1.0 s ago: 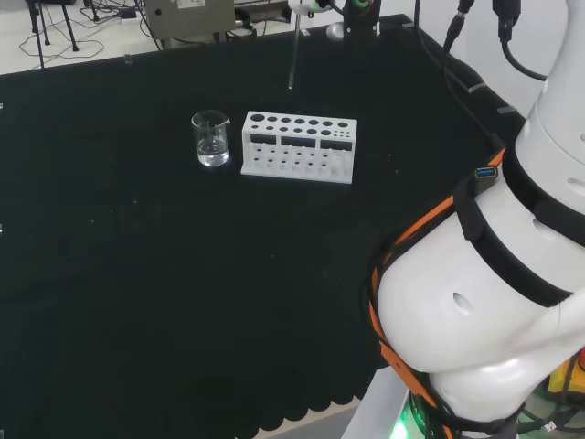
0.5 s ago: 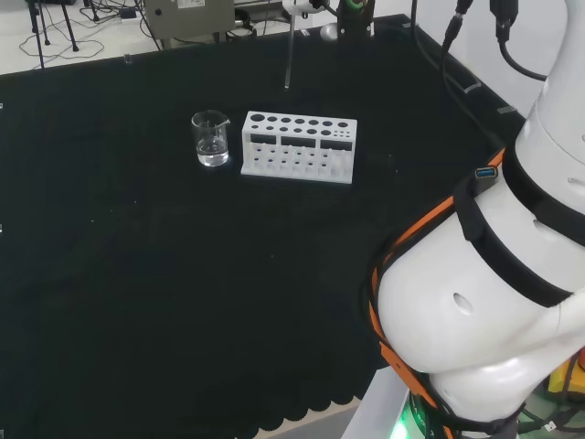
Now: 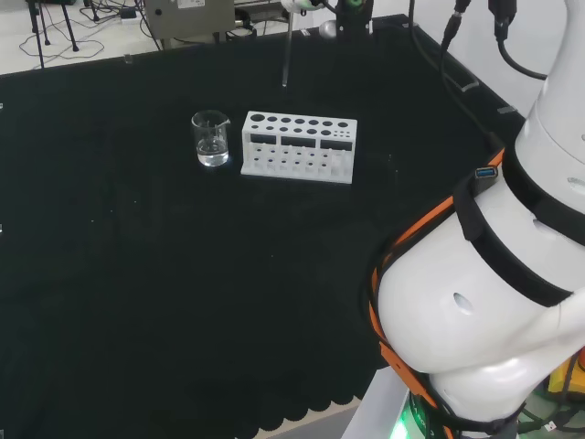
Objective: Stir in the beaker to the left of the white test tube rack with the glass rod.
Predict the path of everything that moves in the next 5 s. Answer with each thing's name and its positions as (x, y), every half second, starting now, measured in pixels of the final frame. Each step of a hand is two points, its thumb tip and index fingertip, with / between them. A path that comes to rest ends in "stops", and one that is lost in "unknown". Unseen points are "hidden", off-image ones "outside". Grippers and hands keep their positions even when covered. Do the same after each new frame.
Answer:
glass stirring rod: (290, 34) (248, 22) (203, 44) (197, 45) (200, 58) (209, 64) (218, 73) (215, 88) (212, 95) (205, 101) (204, 102)
five-fingered robot hand: (292, 7)/(285, 0) (250, 0)/(243, 0) (207, 11)/(198, 3) (200, 12)/(192, 4) (201, 22)/(194, 11) (208, 27)/(201, 16) (218, 36)/(210, 25) (215, 52)/(207, 41) (212, 61)/(204, 49) (203, 67)/(195, 56) (203, 69)/(195, 58)

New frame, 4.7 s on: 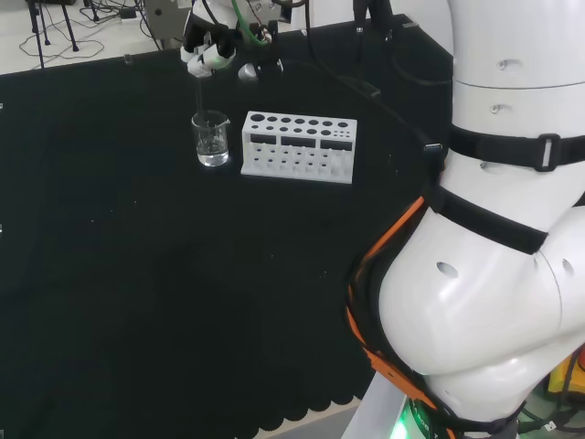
glass stirring rod: (200, 103) (207, 102) (214, 100) (216, 99) (206, 99) (218, 91) (216, 100) (207, 99) (208, 93) (218, 93) (217, 99)
five-fingered robot hand: (198, 69)/(190, 59) (206, 68)/(198, 57) (213, 66)/(205, 55) (216, 65)/(207, 54) (204, 65)/(196, 54) (220, 56)/(212, 45) (215, 66)/(207, 55) (205, 65)/(197, 54) (208, 58)/(199, 47) (218, 58)/(210, 47) (216, 65)/(208, 53)

